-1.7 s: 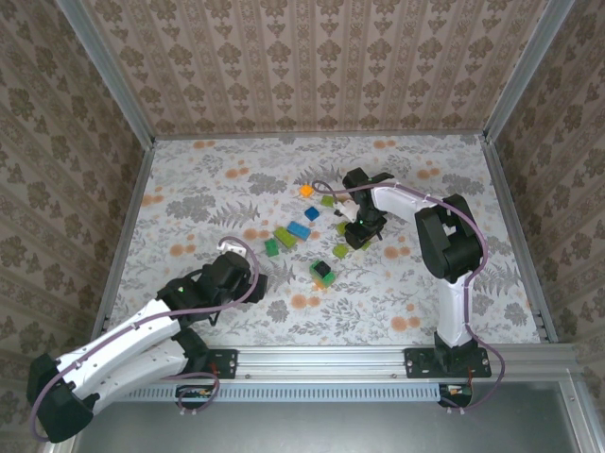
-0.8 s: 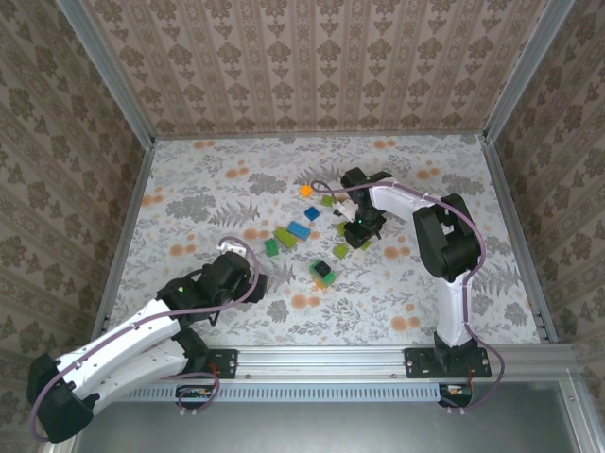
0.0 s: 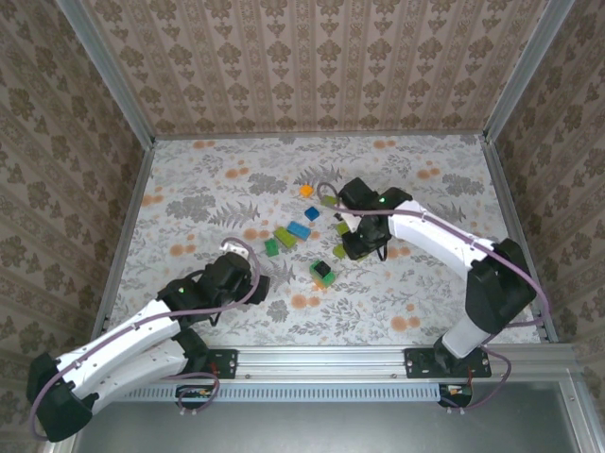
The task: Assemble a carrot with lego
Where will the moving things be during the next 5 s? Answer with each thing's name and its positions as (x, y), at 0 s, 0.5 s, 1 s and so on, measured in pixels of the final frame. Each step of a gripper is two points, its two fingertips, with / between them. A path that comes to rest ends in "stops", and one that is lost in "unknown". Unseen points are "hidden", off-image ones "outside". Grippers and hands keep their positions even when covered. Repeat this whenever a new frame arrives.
long lime green lego brick: (357, 252) (344, 260) (331, 268) (323, 272) (323, 271) (323, 269) stops
robot's left gripper: (227, 271)/(261, 279) (237, 273)/(268, 287) (247, 278)/(275, 295) stops
robot's right gripper: (354, 252)/(362, 248) (331, 261)/(339, 256) (318, 270)/(326, 265) (318, 270)/(325, 265) (320, 270)/(328, 264) stops

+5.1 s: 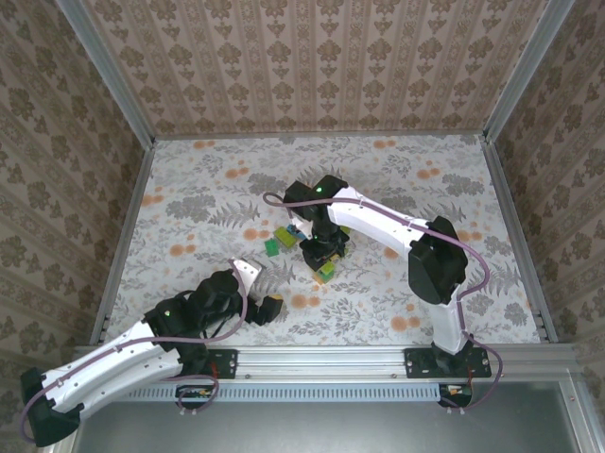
robot's right gripper: (319, 267)/(329, 260) (319, 267)/(329, 260) (317, 262)/(327, 255) (317, 262)/(327, 255) (319, 266)/(329, 258) (319, 267)/(330, 259) (316, 271)/(331, 260) (315, 263)/(332, 250) (324, 247)/(325, 247) (323, 252)/(323, 252) (322, 256)/(323, 256)

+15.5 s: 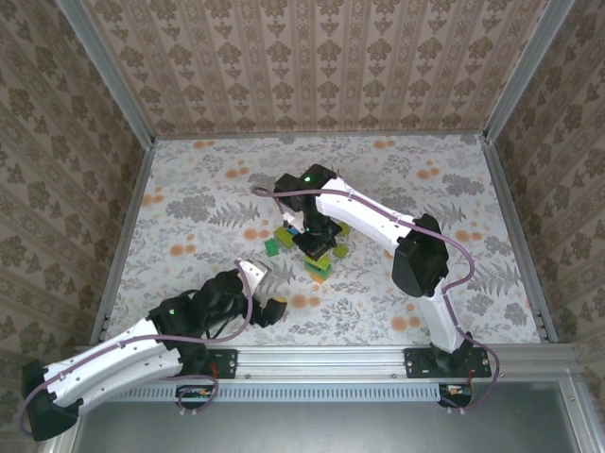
long lime green lego brick: (318, 260) (319, 261) (320, 262) (320, 262) (322, 264) (322, 264) (321, 263) (320, 263) (320, 264) (320, 266) (319, 276)
orange, green and black lego stack: (318, 270) (319, 270) (320, 271) (320, 271) (320, 272) (320, 272) (320, 272) (320, 272) (320, 272) (319, 275) (318, 284)
robot's right gripper: (319, 258)/(319, 258) (318, 257)/(319, 257) (319, 258)/(319, 257) (320, 259)/(321, 259) (323, 261)/(323, 261) (321, 260)/(321, 260) (316, 259)/(323, 254) (318, 262)/(332, 247) (316, 269)/(327, 253) (316, 271)/(322, 263) (313, 297)/(316, 287)

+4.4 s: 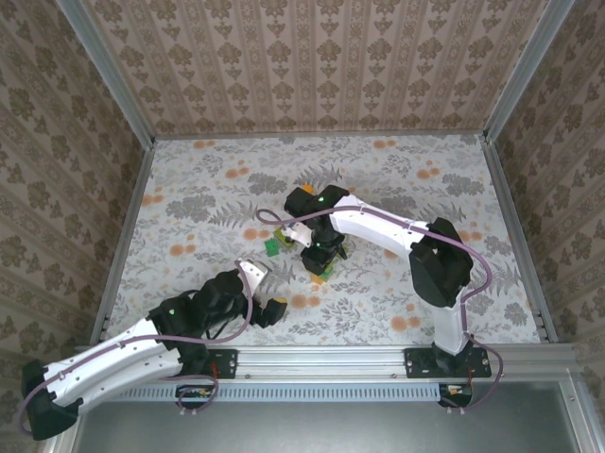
long lime green lego brick: (320, 264) (319, 274) (317, 284) (316, 293) stops
orange, green and black lego stack: (320, 273) (318, 283) (316, 292) (315, 302) stops
robot's left gripper: (257, 279)/(283, 300) (257, 279)/(283, 300) (259, 280)/(284, 303) (260, 281)/(285, 304) (268, 279)/(292, 302) (282, 285)/(302, 313) (287, 273)/(305, 302) (304, 278)/(314, 311) (314, 278)/(318, 310) (319, 289)/(320, 303) (318, 289)/(319, 300)
robot's right gripper: (317, 271)/(323, 262) (313, 295)/(316, 285) (314, 304)/(318, 288) (310, 292)/(316, 267) (342, 255)/(363, 238) (342, 255)/(363, 240) (339, 258)/(359, 244) (336, 260)/(356, 247) (338, 259)/(358, 246) (339, 259)/(358, 247) (338, 265)/(355, 253)

